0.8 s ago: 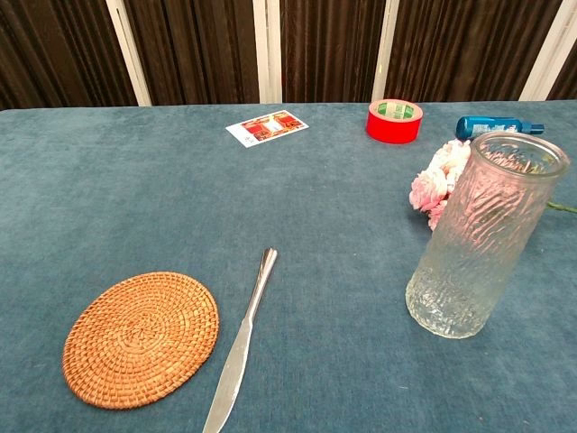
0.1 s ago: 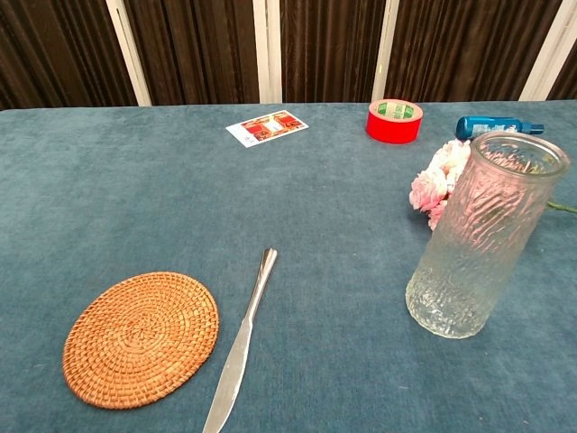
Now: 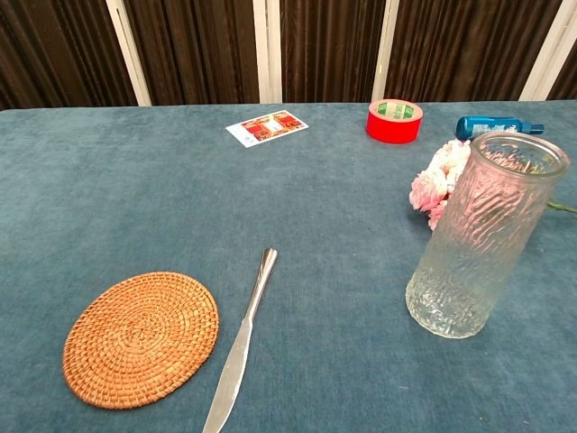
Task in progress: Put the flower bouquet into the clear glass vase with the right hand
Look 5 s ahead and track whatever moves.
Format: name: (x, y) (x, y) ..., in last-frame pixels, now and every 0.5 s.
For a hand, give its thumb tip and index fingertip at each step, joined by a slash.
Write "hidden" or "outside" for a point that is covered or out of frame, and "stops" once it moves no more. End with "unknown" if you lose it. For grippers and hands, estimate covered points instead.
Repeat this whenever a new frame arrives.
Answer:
pink flower bouquet: (487, 187) (487, 187) (487, 187) (486, 187) (483, 188) (485, 185) (495, 134) (543, 77) hidden hidden (555, 63)
right robot hand: outside outside (562, 209)/(521, 142) (534, 207)/(496, 170) (505, 203)/(480, 167) (500, 195)/(482, 170) (495, 144)/(482, 121) outside outside outside outside

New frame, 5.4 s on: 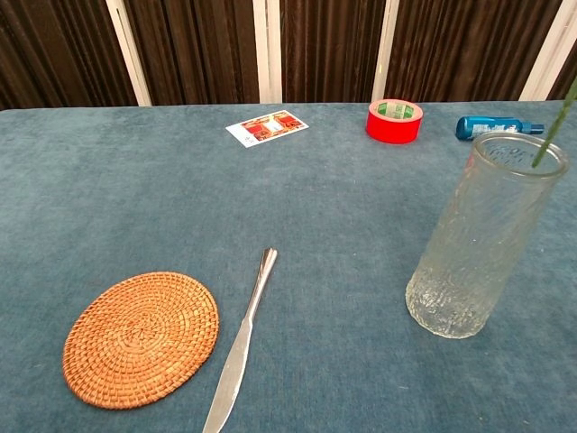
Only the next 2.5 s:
pink flower bouquet: (559, 117) (545, 104) (523, 92) (511, 93) (508, 89) (503, 88)

